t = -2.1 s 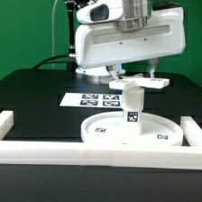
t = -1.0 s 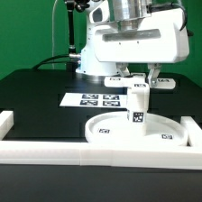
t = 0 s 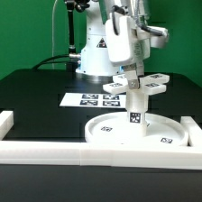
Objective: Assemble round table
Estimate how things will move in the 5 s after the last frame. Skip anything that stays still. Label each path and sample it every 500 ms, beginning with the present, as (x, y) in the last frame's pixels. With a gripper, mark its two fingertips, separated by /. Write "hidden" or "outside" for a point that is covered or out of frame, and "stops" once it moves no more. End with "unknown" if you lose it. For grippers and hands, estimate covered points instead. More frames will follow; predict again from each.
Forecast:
gripper: (139, 85)/(136, 89) (141, 85)/(135, 89) (148, 69)/(145, 72) (143, 71)/(152, 72) (141, 70)/(168, 69) (136, 72)/(171, 68) (136, 73)/(170, 66) (135, 76)/(155, 68) (137, 76)/(144, 69) (134, 84)/(143, 75) (133, 89)/(143, 79)

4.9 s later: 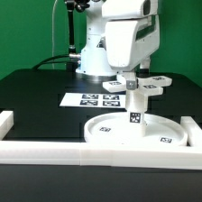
gripper: (134, 88)/(143, 79) (133, 88)/(141, 81) (133, 88)/(140, 81) (126, 87)/(142, 82) (123, 87)/(145, 83) (123, 86)/(147, 84) (128, 85)/(148, 85) (133, 84)/(145, 87) (136, 83)/(143, 87) (137, 73)/(150, 77) (136, 69)/(156, 72)

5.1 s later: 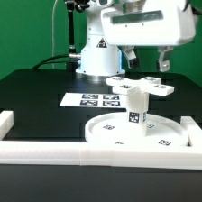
gripper: (136, 69)/(160, 71) (136, 70)/(171, 68) (134, 72)/(168, 67) (150, 76)/(170, 71) (153, 80)/(156, 73) (154, 80)/(146, 72) (151, 82)/(139, 74) (146, 87)/(135, 78) (144, 92)/(133, 82) (142, 90)/(135, 83) (135, 90)/(138, 84)

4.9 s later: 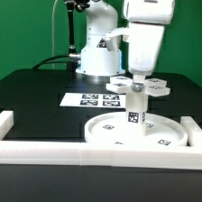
gripper: (137, 90)/(138, 84) (127, 89)/(142, 84) (125, 88)/(145, 85) (120, 88)/(144, 87) (128, 86)/(150, 88) (131, 86)/(148, 89) (131, 84)/(148, 88) (131, 70)/(157, 73) (129, 73)/(163, 73) (129, 78)/(163, 74) (131, 82)/(158, 74)

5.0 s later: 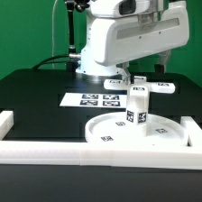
gripper: (131, 82)/(158, 74) (136, 85)/(150, 75) (138, 86)/(141, 75) (137, 88)/(146, 78) (135, 88)/(144, 78) (134, 91)/(142, 80) (135, 94)/(140, 85) (134, 94)/(141, 86) (125, 92)/(145, 87) (126, 90)/(150, 88) (128, 90)/(151, 90)

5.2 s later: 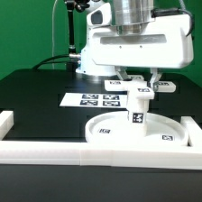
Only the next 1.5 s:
gripper: (130, 89)/(150, 91) (133, 88)/(148, 91) (136, 87)/(142, 90) (136, 83)/(143, 88)

